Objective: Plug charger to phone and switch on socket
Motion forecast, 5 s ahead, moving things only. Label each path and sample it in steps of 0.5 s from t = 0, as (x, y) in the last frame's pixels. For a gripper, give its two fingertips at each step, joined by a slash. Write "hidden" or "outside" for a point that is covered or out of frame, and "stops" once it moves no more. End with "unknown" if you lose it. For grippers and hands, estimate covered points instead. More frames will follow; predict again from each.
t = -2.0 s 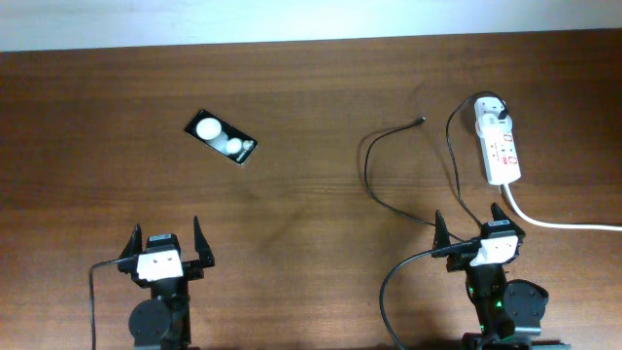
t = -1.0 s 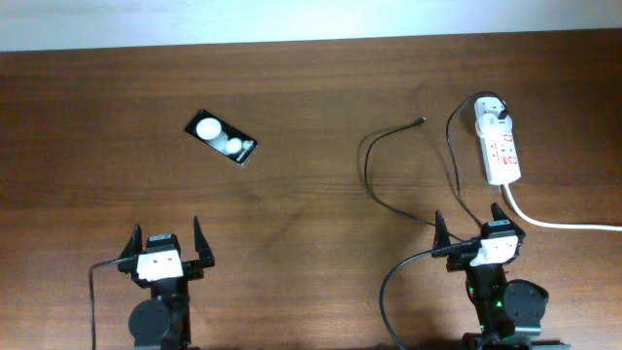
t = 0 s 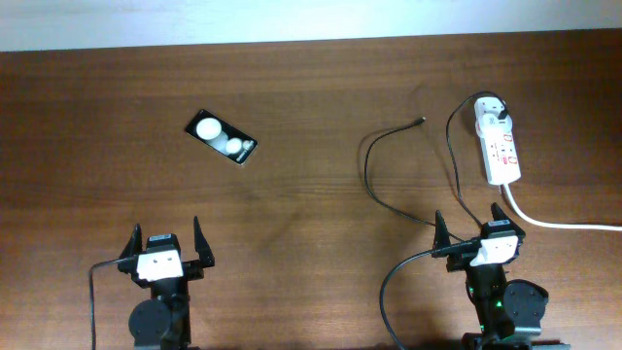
robot's left gripper: (140, 227)/(194, 218) (140, 227)/(194, 218) (140, 227)/(194, 218) (137, 217)/(192, 210) (119, 190)/(180, 182) (135, 153)/(194, 150) (169, 164)/(222, 166) (178, 163)/(221, 143) (173, 112)/(215, 80) (194, 124)/(228, 96) (206, 147)/(232, 116)

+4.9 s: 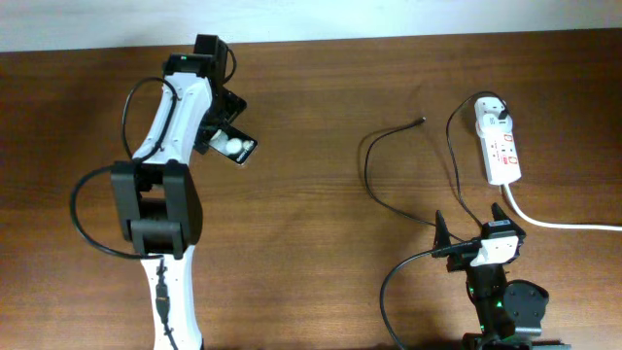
black phone: (222, 136) (222, 136) (222, 136) (222, 138) (225, 141) (226, 141) (227, 142) (227, 143) (218, 133) (182, 139) (154, 202)
robot's left gripper: (204, 147)/(231, 116) (210, 148)/(235, 117) (211, 151)/(236, 121) (213, 148)/(236, 125) (216, 147)/(247, 134) (215, 151)/(250, 132) (216, 151)/(248, 131) (219, 149)/(246, 133) (214, 145)/(241, 128) (172, 136)/(208, 114) (113, 228)/(158, 204)

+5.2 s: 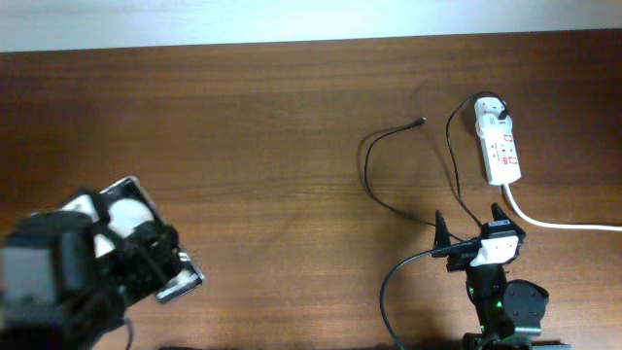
black phone: (148, 238) (227, 217) (290, 199) (295, 197) (297, 195) (297, 193) (296, 190) (291, 187) (285, 184) stops
robot's left gripper: (131, 260)/(171, 234) (228, 224)/(254, 202) (287, 210)/(298, 183) (292, 209)/(300, 178) (292, 209)/(300, 178) (292, 209)/(300, 178) (290, 208)/(299, 177) (282, 197)/(293, 169) (277, 196)/(289, 168) stops
robot's right gripper: (440, 212)/(492, 206) (440, 212)/(492, 206) (440, 212)/(492, 206) (440, 212)/(492, 206) (440, 212)/(492, 206) (440, 212)/(492, 206) (439, 212)/(490, 205) (401, 239)/(417, 229) (397, 248)/(409, 233) (395, 216)/(412, 212) (326, 228)/(362, 207)

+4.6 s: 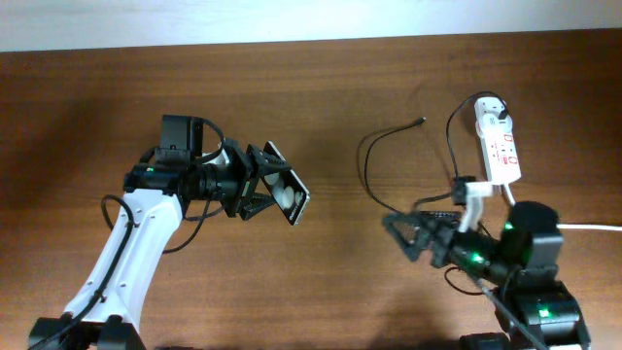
black phone: (284, 184) (284, 184) (285, 185) (284, 184) (284, 184) (287, 180) (289, 182) (289, 190) (289, 195) (287, 194) (256, 186)
robot's left gripper: (276, 197)/(288, 167) (277, 198)/(287, 166) (277, 198)/(288, 166) (277, 198)/(287, 166) (276, 201)/(288, 161) (247, 188)/(266, 157) (225, 234)/(240, 189) (273, 206)/(277, 169) (270, 194)/(272, 173) (276, 192)/(276, 181) (265, 183)/(265, 182)
robot's right gripper: (384, 219)/(409, 216) (314, 223)/(344, 205) (278, 196)/(303, 186) (280, 188)/(290, 184) (285, 187)/(285, 187) (298, 178)/(298, 178) (295, 186)/(295, 186) (292, 190)/(292, 191) (289, 195)/(289, 196) (289, 195)/(289, 196) (289, 185)/(293, 207)

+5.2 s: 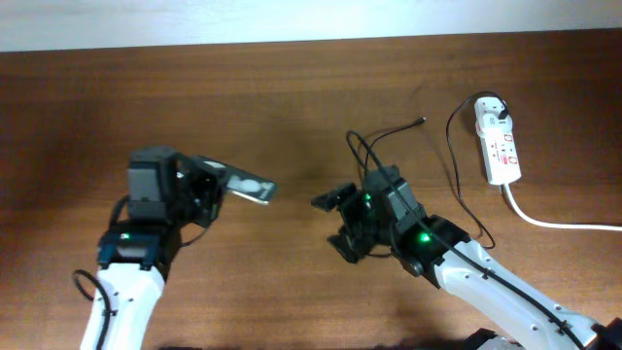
black phone: (236, 181) (252, 209) (265, 231) (265, 231) (265, 231) (265, 231) (268, 231) (279, 196) (292, 163) (297, 157) (297, 156)
black charger cable: (449, 177) (449, 177) (449, 177) (449, 177) (441, 185) (436, 190) (439, 191) (440, 198) (434, 208) (429, 211) (428, 211)
robot's left gripper: (227, 174)/(228, 173) (249, 216)/(250, 215) (266, 226)/(267, 225) (267, 227)/(267, 226) (267, 227)/(267, 226) (267, 227)/(267, 226) (268, 226)/(268, 226) (279, 188)/(280, 187) (303, 148)/(303, 147) stops
robot's right gripper: (316, 203)/(331, 238) (373, 199)/(409, 228) (401, 121)/(431, 141) (398, 118)/(416, 136) (365, 161)/(368, 161) (346, 161)/(369, 162) (360, 166)/(361, 166) (379, 153)/(379, 153) (343, 230)/(343, 230) (328, 223)/(328, 222) (324, 231)/(324, 230)

